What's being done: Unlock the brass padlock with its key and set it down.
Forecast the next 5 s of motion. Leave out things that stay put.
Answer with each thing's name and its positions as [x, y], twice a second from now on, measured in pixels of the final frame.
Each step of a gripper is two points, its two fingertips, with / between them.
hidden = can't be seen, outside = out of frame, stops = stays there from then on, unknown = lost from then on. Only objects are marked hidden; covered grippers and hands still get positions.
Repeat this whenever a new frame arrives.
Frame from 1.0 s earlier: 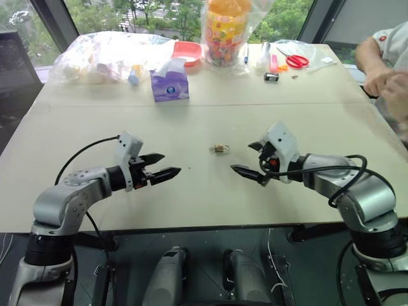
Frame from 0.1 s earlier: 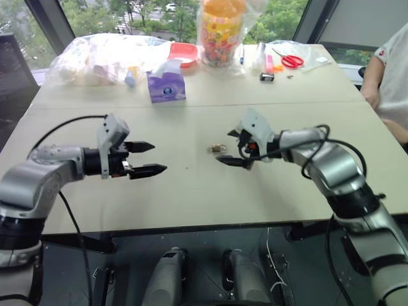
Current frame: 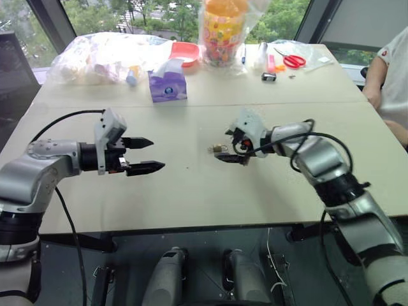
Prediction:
brass padlock: [219, 149] [216, 148] [213, 144] [204, 120] [203, 121] [204, 120] [204, 120] [204, 125] [201, 123] stops
small silver key: [211, 149] [207, 148] [205, 143] [194, 119] [193, 120] [193, 120] [194, 120] [194, 124] [191, 123] hidden hidden
left gripper: [165, 164]/[154, 143] [168, 164]/[156, 144] [173, 152]/[160, 137] [183, 115]/[178, 112] [193, 118]/[188, 115] [195, 118]/[192, 116] [197, 120]/[195, 118] [196, 123]/[195, 120] [196, 118]/[192, 112] [204, 124]/[200, 119] [204, 124]/[202, 119]
right gripper: [214, 156]/[224, 133] [210, 153]/[218, 138] [207, 147]/[212, 140] [200, 126]/[200, 115] [198, 127]/[199, 115] [199, 126]/[200, 115] [199, 126]/[200, 115] [200, 130]/[201, 119] [197, 129]/[198, 118] [196, 129]/[198, 115] [195, 136]/[201, 105]

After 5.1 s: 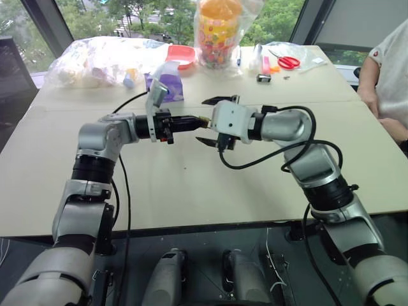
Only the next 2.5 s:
brass padlock: [203, 122] [201, 121] [203, 120] [206, 124] [226, 142] [222, 152]
left gripper: [205, 124]/[202, 119] [201, 122]/[198, 118] [203, 120]/[200, 116] [206, 123]/[203, 119] [228, 139]/[225, 137] [225, 142]/[221, 140]
right gripper: [195, 137]/[201, 103] [205, 124]/[218, 95] [208, 123]/[222, 96] [217, 137]/[231, 111] [242, 170]/[256, 150] [244, 168]/[257, 151]

